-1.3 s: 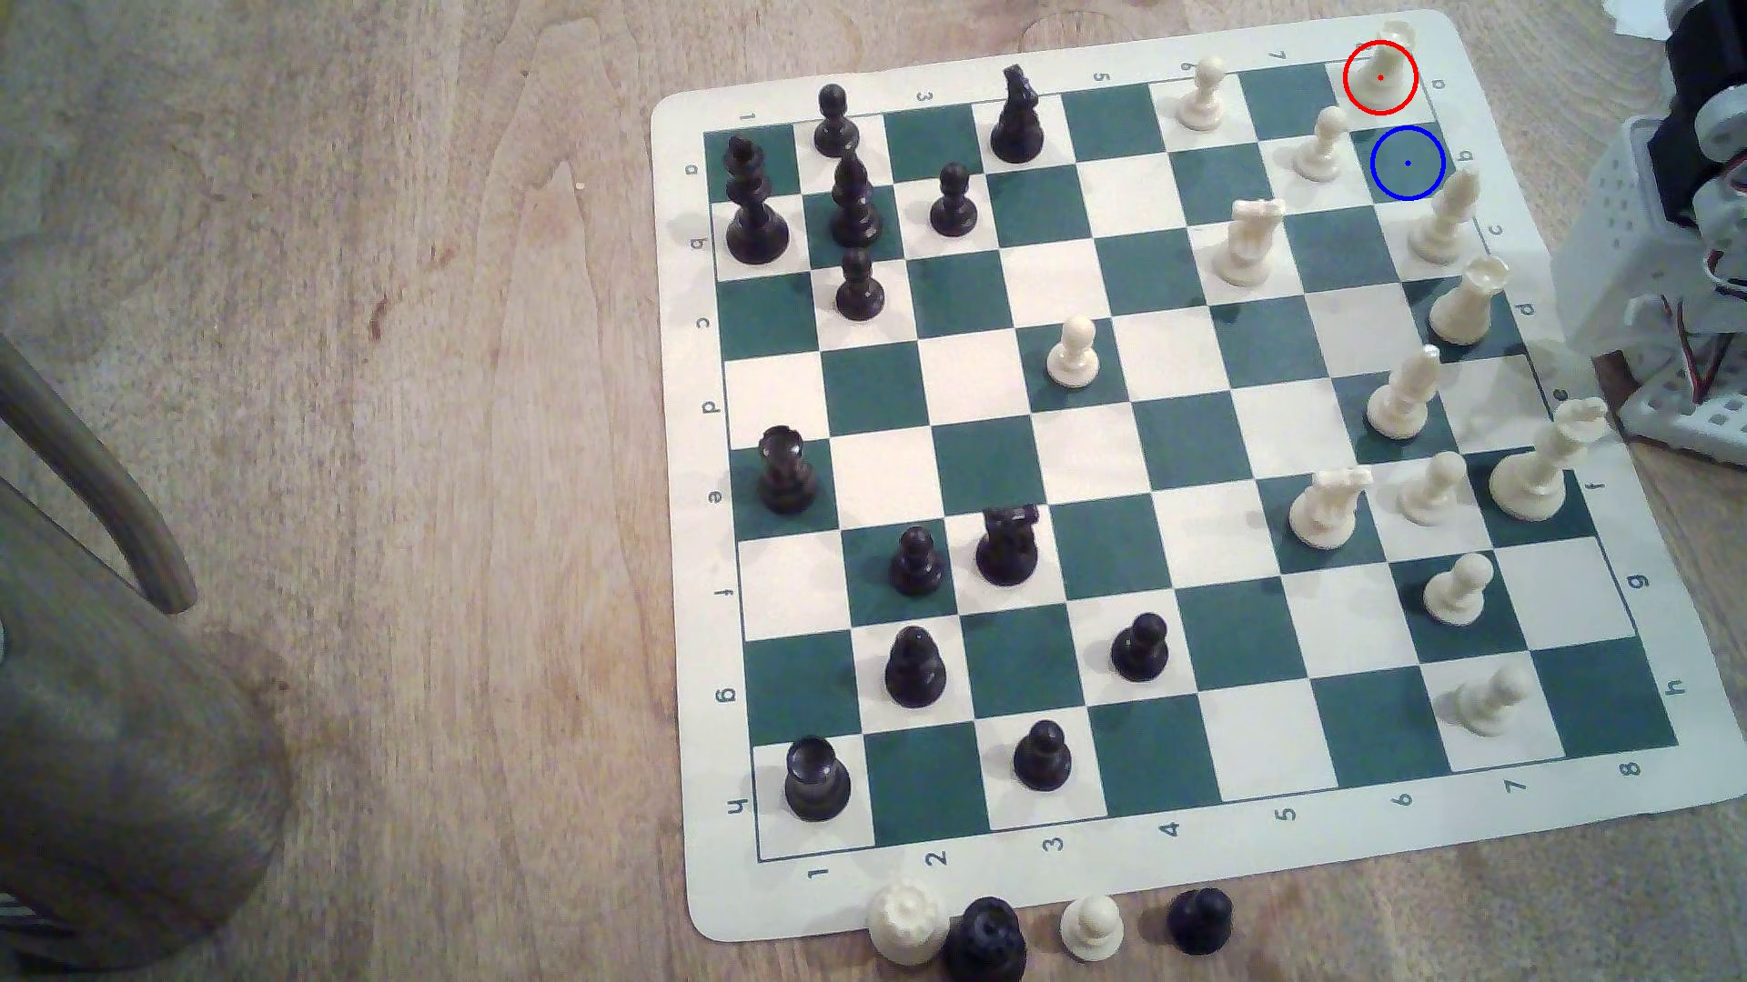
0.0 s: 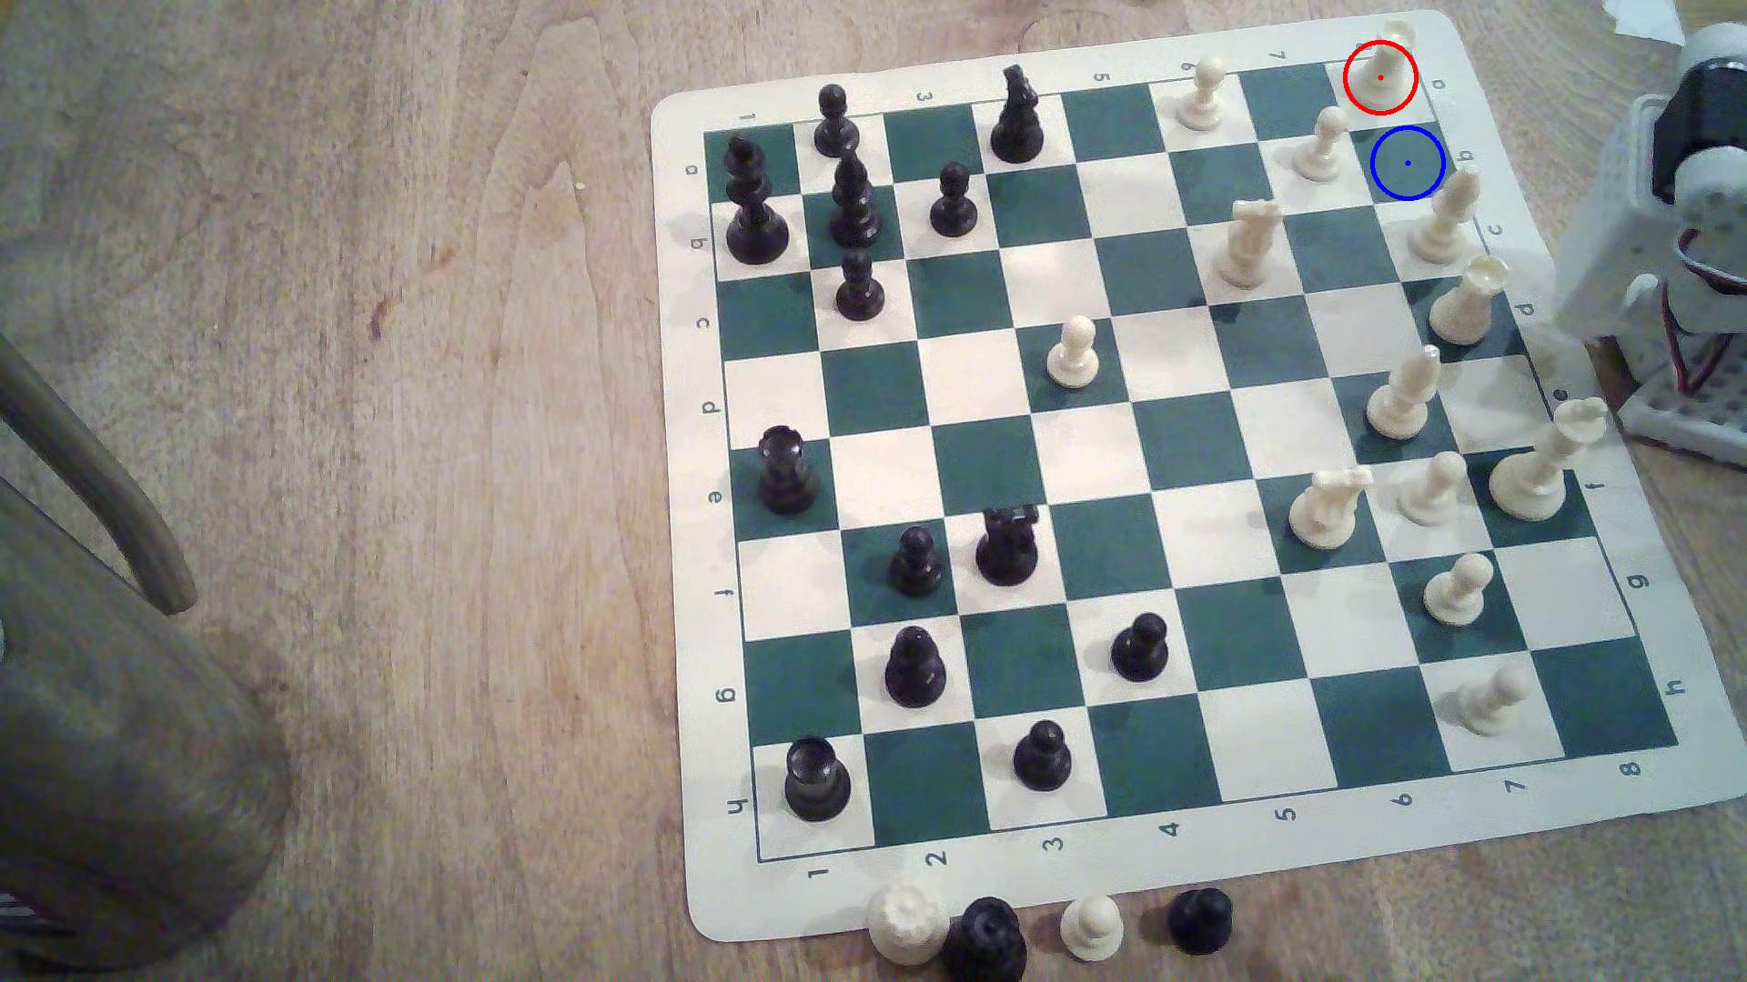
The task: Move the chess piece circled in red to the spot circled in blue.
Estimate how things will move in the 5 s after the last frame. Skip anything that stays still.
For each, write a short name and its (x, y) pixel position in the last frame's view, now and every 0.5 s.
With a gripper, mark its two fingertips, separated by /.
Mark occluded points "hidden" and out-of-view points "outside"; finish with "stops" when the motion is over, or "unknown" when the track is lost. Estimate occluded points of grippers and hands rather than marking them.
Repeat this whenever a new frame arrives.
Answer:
gripper: outside outside outside outside outside outside/(1375, 3) (1403, 17)/(1365, 44) (1419, 66)/(1383, 91) (1398, 67)/(1365, 90) (1385, 64)/(1358, 83) (1376, 59)/(1349, 78)

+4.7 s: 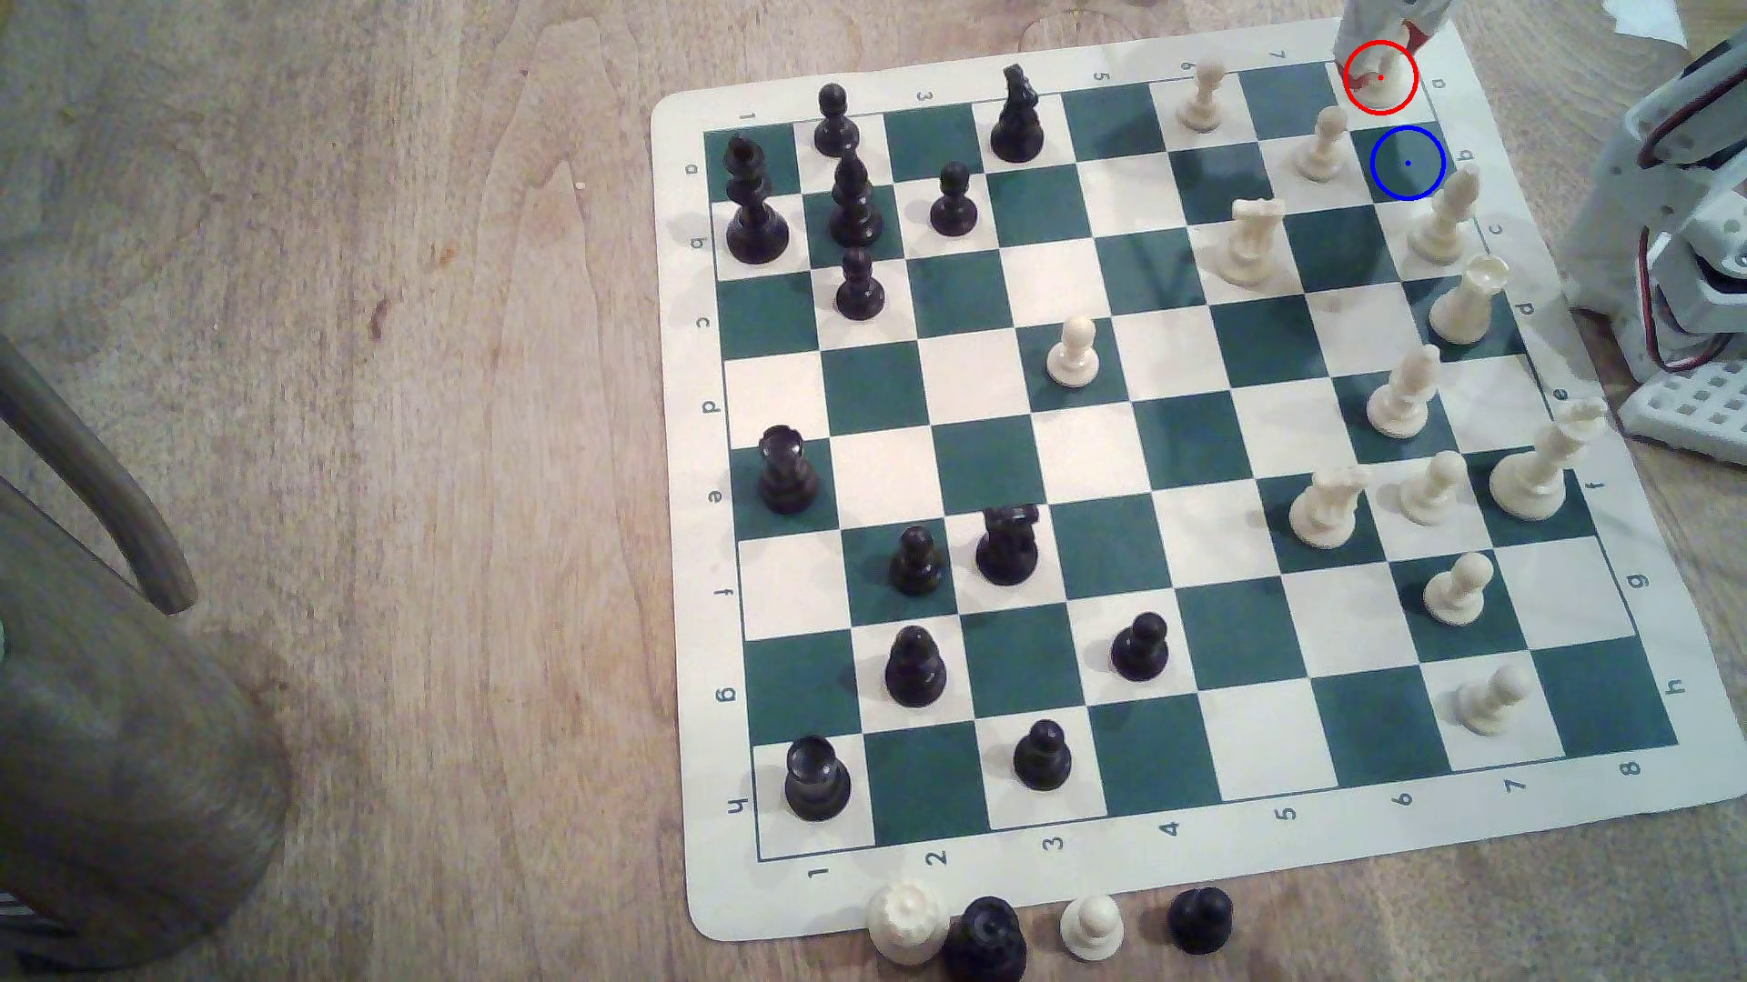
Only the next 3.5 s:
white rook: (1381, 63) (1386, 60) (1391, 57) (1405, 70) (1439, 137) (1416, 150) stops
gripper: (1381, 64)/(1355, 83) (1375, 53)/(1348, 71) (1377, 53)/(1365, 61) (1431, 68)/(1421, 78) (1450, 124)/(1441, 135) (1424, 133)/(1415, 143) (1414, 125)/(1405, 135) (1413, 132)/(1400, 145)

